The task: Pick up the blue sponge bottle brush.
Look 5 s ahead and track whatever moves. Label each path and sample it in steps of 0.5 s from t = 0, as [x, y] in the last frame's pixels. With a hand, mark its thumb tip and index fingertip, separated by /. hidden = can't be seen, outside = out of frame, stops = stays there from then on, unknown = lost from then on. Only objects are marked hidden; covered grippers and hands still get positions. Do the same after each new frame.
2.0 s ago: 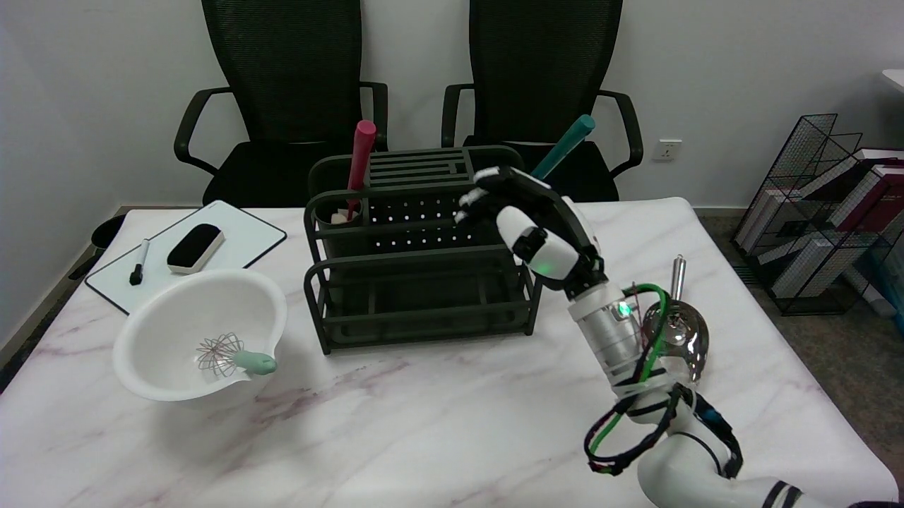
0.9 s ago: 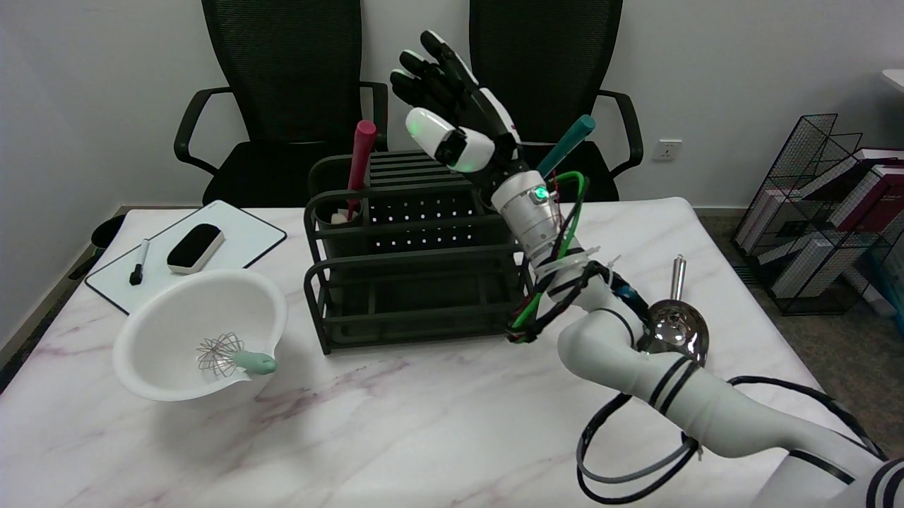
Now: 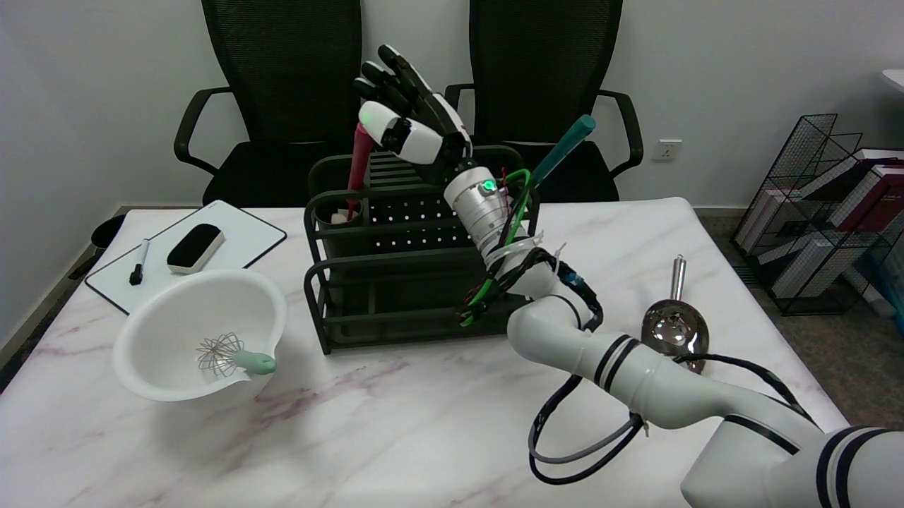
five-fingered robot hand: [363, 107]/[381, 47] [343, 114]/[367, 45] [334, 130]/[363, 60] [327, 136]/[357, 70] [321, 137]/[353, 74] [318, 135]/[347, 75] [318, 129]/[331, 76] [315, 122]/[314, 74] [312, 122]/[306, 74] [308, 118]/[295, 87] [304, 113]/[290, 100]

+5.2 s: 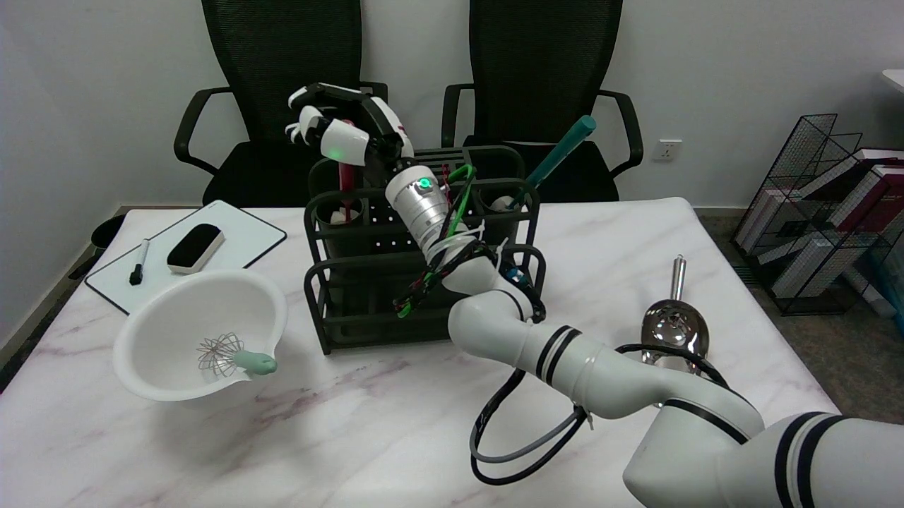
pink sponge bottle brush: [346, 178] [346, 178] [345, 178] [344, 178] [343, 178] [340, 176] [334, 173] [330, 168] [326, 162] [327, 135] [328, 107]
five-fingered robot hand: [304, 111]/[290, 102] [281, 130]/[284, 86] [283, 124]/[292, 97] [284, 118]/[300, 108] [283, 112]/[305, 117] [271, 107]/[295, 117] [256, 104]/[283, 111] [245, 91]/[274, 97] [239, 73]/[268, 82] [244, 37]/[271, 43] [250, 0]/[274, 4]

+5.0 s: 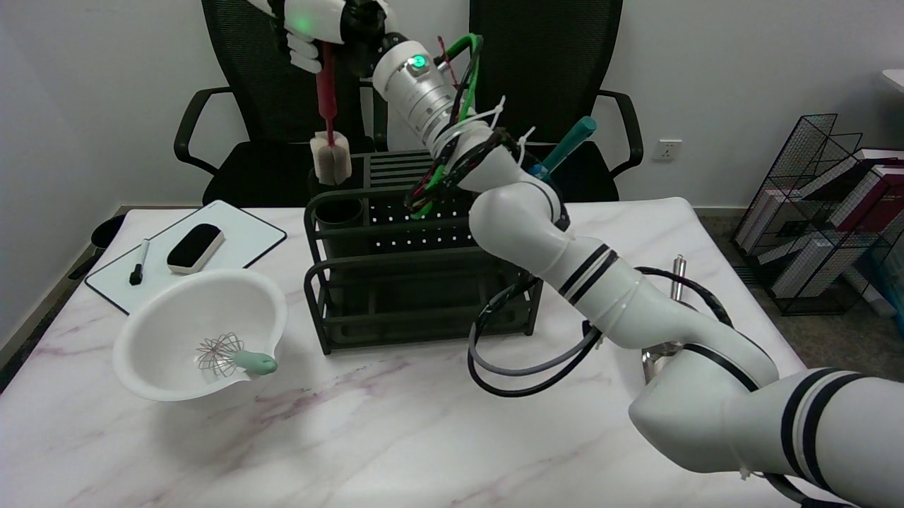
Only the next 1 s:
pink sponge bottle brush: [328, 107] [349, 109] [402, 161]
five-fingered robot hand: [250, 0]/[274, 4] [290, 0]/[323, 20] [358, 42]/[387, 67]

